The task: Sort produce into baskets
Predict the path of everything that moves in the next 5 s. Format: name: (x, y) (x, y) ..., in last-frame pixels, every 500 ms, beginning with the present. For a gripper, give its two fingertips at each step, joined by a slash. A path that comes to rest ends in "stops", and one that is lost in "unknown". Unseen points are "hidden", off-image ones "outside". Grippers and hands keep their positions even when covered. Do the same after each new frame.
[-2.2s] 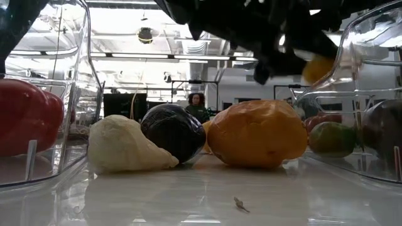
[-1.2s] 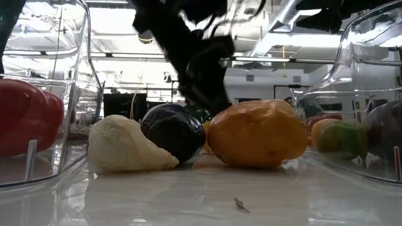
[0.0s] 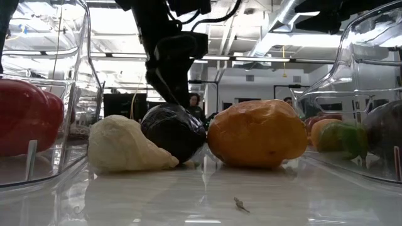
small orange fruit: (328, 134) (328, 134) (328, 134) (328, 134) (328, 134) (322, 135) (318, 135) stops
yellow lemon: hidden hidden hidden (231, 70) (315, 37) (349, 88) (355, 121) (355, 124) (355, 127) stops
robot's left gripper: (179, 111)/(186, 109) (168, 127)/(181, 126) (174, 135)/(178, 137) (226, 77)/(230, 68) (306, 49)/(318, 31) (314, 66)/(333, 45) (266, 94)/(273, 91) (264, 111)/(273, 111) (259, 127)/(269, 130) (255, 136)/(262, 141) (192, 53)/(188, 21)

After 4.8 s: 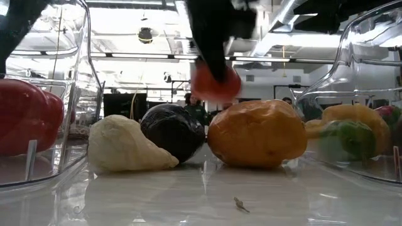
red tomato: (215, 82) (140, 75) (64, 67) (53, 80) (58, 98) (62, 116) (63, 119) (61, 119) stops
red bell pepper: (25, 117) (25, 117) (25, 117) (23, 117) (21, 116) (18, 116) (18, 116) (14, 116) (9, 117) stops
robot's left gripper: (219, 96)/(220, 83) (120, 38)/(100, 15) (74, 59)/(30, 46) (131, 44)/(117, 30) (182, 84)/(170, 74) (173, 110)/(162, 104) (160, 127)/(138, 129) (152, 140)/(127, 145) (155, 140)/(142, 143) (201, 106)/(198, 106) (318, 14)/(321, 11)

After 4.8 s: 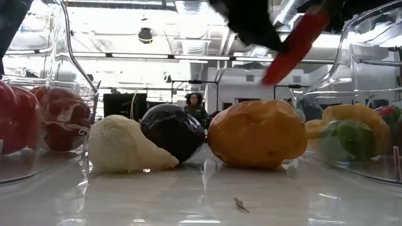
red chili pepper: (296, 46) (332, 66) (367, 87) (357, 108) stops
orange bell pepper: (258, 134) (258, 134) (258, 134) (258, 134) (258, 134) (251, 134) (241, 100) (229, 41) (194, 8) (231, 2) (264, 3)
white garlic bulb: (128, 146) (128, 146) (128, 146) (128, 146) (128, 146) (128, 146) (124, 146) (119, 146) stops
dark purple eggplant: (173, 134) (173, 134) (173, 134) (173, 134) (173, 134) (168, 133) (163, 133) stops
green lime: (347, 141) (351, 141) (356, 141) stops
robot's left gripper: (286, 53)/(286, 50) outside outside (264, 69)/(261, 49) (266, 76)/(267, 61) (266, 119)/(260, 121) (253, 134)/(246, 139) (237, 55)/(228, 43) (184, 8)/outside outside outside
robot's right gripper: (297, 10)/(298, 27) (297, 12)/(298, 28) (297, 13)/(299, 28) (297, 17)/(300, 31) (297, 14)/(299, 29) (297, 16)/(299, 30) (297, 15)/(299, 30) (297, 16)/(299, 31) (297, 15)/(299, 30) (297, 15)/(299, 30) (298, 20)/(301, 33)

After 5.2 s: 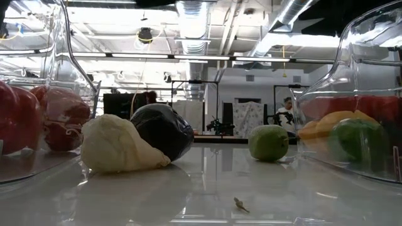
red chili pepper: (357, 108) (357, 108) (357, 108) (357, 108) (357, 108) (357, 108) (357, 108) (358, 109) (359, 109) (336, 83) (306, 51)
orange bell pepper: hidden (35, 18) (19, 67) (9, 97) stops
green lime: (358, 141) (358, 141) (358, 141) (358, 141) (358, 141) (358, 141) (361, 142) (367, 143) (373, 144) stops
robot's left gripper: outside (59, 24)/outside (195, 56)/(194, 39) (277, 54)/(285, 42) (273, 50)/(272, 46) (289, 18)/(291, 13) (220, 4)/outside (196, 22)/(198, 13) (194, 24)/(196, 15) (195, 22)/(196, 11) (224, 3)/outside
robot's right gripper: (298, 19)/(301, 33) (298, 18)/(301, 33) (297, 16)/(300, 31) (298, 19)/(300, 33) (320, 33)/(313, 55) (379, 3)/(356, 35) (380, 70)/(363, 81) (377, 107)/(357, 103) (381, 136)/(365, 128) (364, 97)/(354, 97) (304, 40)/(296, 49)

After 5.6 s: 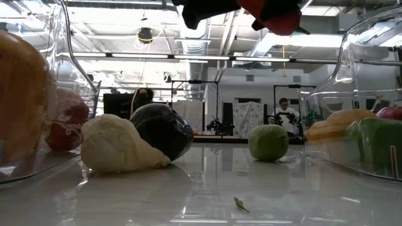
red chili pepper: (270, 12) (261, 9) (242, 18) (112, 3) (58, 86) (26, 135) stops
orange bell pepper: (9, 97) (9, 97) (9, 97) (9, 97) (5, 109) (3, 116) (6, 116) (4, 116) stops
robot's left gripper: (241, 3)/outside outside outside outside (74, 21)/outside (135, 88)/(139, 73) (148, 109)/(146, 100) (164, 110)/(145, 106) (147, 118)/(125, 113) (135, 129)/(112, 123) (131, 132)/(106, 126)
robot's right gripper: (266, 20)/(259, 30) (253, 8)/(246, 20) (267, 3)/(257, 20) outside/(287, 6) (295, 10)/(288, 22) (290, 54)/(290, 56) (274, 30)/(276, 35) (275, 39)/(277, 44) stops

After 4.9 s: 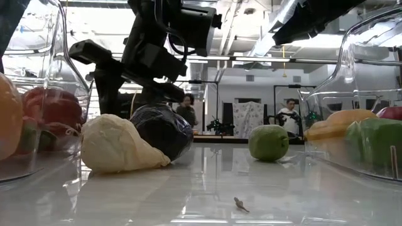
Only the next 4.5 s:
red chili pepper: (24, 134) (25, 134) (31, 137) (36, 138) stops
orange bell pepper: (2, 116) (3, 115) (8, 116) (13, 117) stops
dark purple eggplant: (161, 133) (161, 133) (161, 133) (161, 133) (161, 133) (162, 133) (162, 133) (163, 134) (182, 133) (202, 133)
dark reddish-purple produce: hidden hidden hidden hidden hidden hidden hidden (127, 85) (142, 112) (157, 139)
robot's left gripper: (130, 132)/(105, 126) (147, 134)/(123, 131) (190, 109)/(173, 114) (160, 126)/(139, 124) (161, 138)/(140, 140) (153, 129)/(143, 130) (144, 43)/(137, 34) (82, 43)/(58, 25) (160, 63)/(149, 59) (190, 58)/(175, 37)

